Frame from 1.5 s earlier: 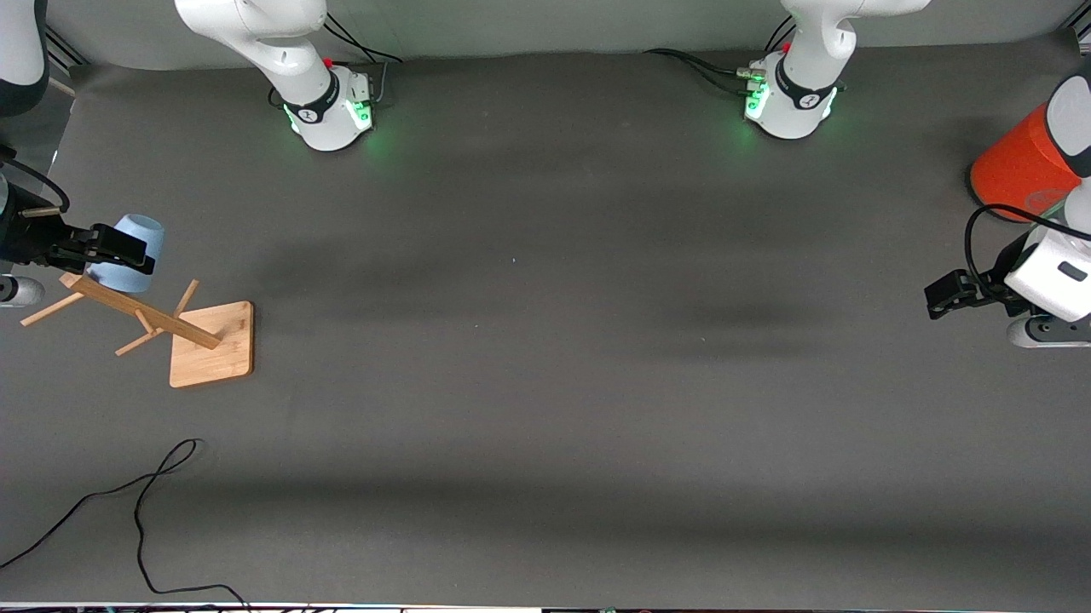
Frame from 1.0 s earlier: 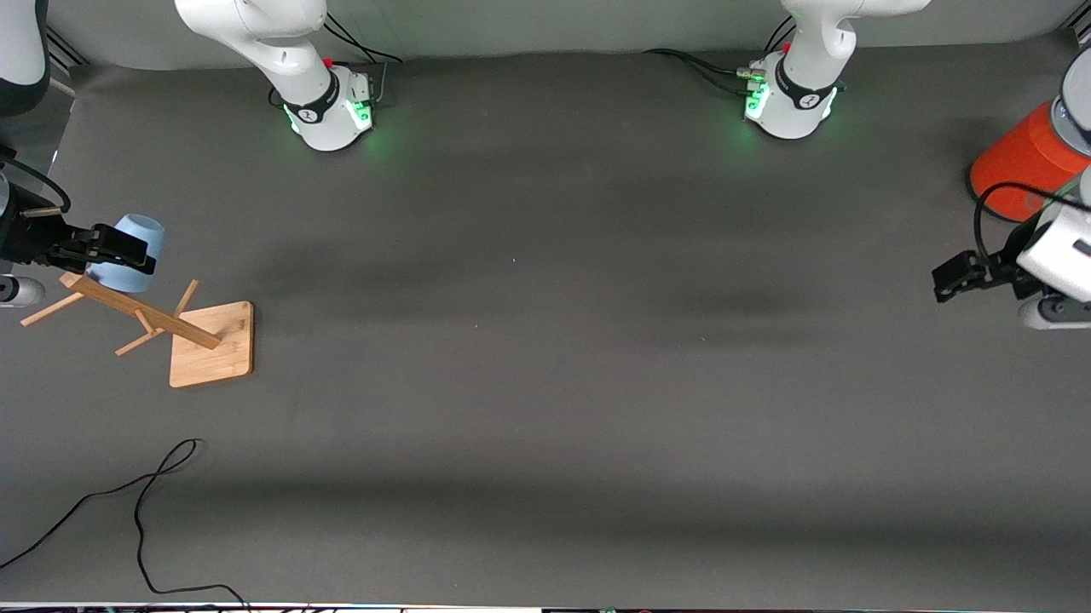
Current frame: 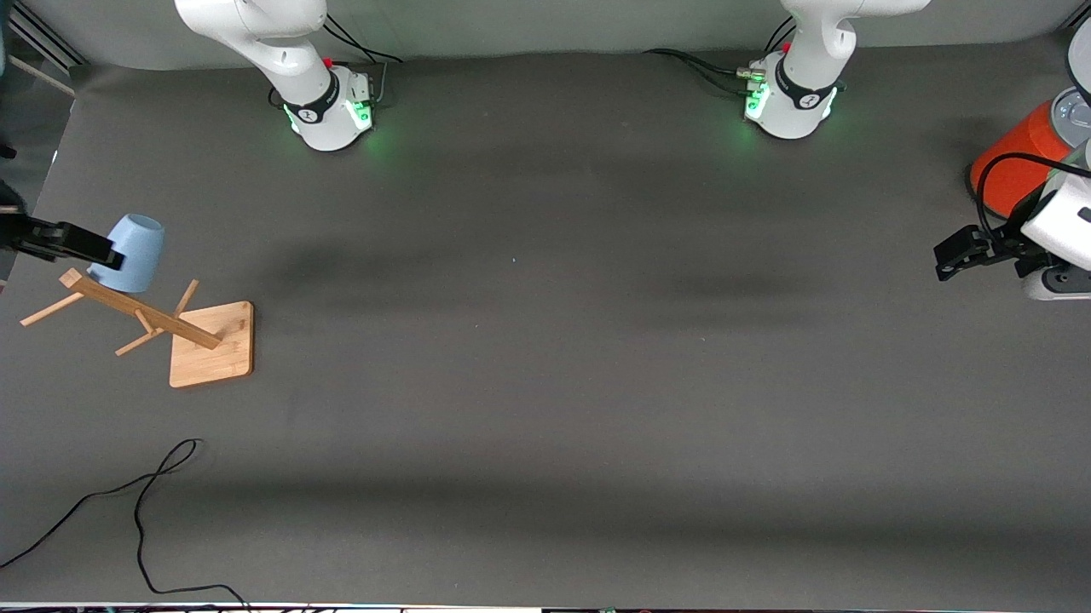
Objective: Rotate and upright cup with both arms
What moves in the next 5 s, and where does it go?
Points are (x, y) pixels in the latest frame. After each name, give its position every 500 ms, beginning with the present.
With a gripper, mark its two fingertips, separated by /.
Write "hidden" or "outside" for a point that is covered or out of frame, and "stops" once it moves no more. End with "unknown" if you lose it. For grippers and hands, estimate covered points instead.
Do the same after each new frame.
light blue cup: (128, 252) (128, 252) (128, 252) (128, 252) (128, 252) (126, 249) (144, 214) (226, 183) (407, 196) (549, 240) (602, 271)
robot's right gripper: (60, 256)/(121, 264) (18, 204)/(61, 233) (54, 216)/(91, 245) (108, 228)/(141, 254) (115, 233)/(146, 258) (121, 236)/(147, 257) (143, 199)/(168, 225) (226, 157)/(247, 190) (414, 174)/(431, 214) (562, 220)/(571, 260) (610, 256)/(614, 290)

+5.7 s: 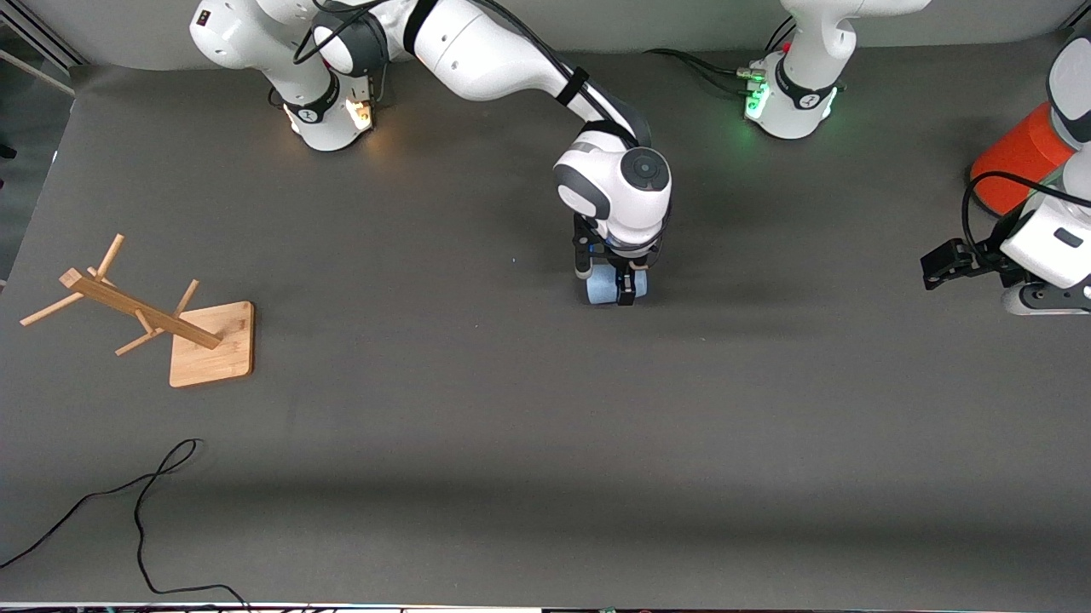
light blue cup: (617, 284) (627, 288) (629, 299) (630, 312) (632, 319) (632, 320) (632, 320) (632, 320) (632, 322) (641, 323) (646, 327)
robot's left gripper: (930, 283)/(1001, 281) (929, 285)/(1000, 283) (930, 286)/(1001, 284) (919, 286)/(990, 285) (803, 299)/(870, 292) (606, 327)/(666, 311) (554, 353)/(606, 338) (593, 343)/(633, 342) (612, 330)/(646, 338) (631, 331)/(645, 339) (644, 339)/(646, 340)
robot's right gripper: (619, 268)/(621, 301) (621, 264)/(623, 303) (615, 238)/(619, 282) (472, 205)/(494, 261) (263, 220)/(308, 268) (124, 241)/(176, 274) (78, 266)/(138, 276) (75, 284)/(139, 283) stops

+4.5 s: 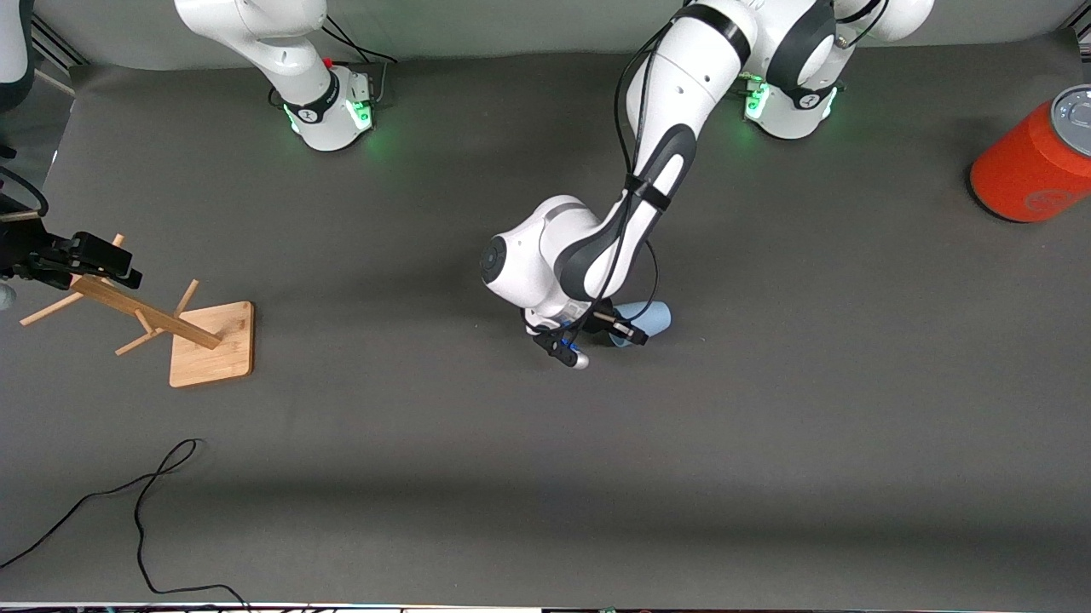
light blue cup: (641, 324) (646, 327) hidden hidden (630, 352) (610, 350) (604, 352) stops
robot's left gripper: (632, 332)/(644, 339) (646, 340)/(648, 341) (688, 351)/(691, 351) (673, 360)/(677, 359) (650, 347)/(653, 345) (627, 346)/(630, 345) (621, 349)/(624, 348) (611, 358)/(644, 341) (710, 381)/(765, 357) (886, 344)/(952, 333) (971, 321)/(1043, 315)

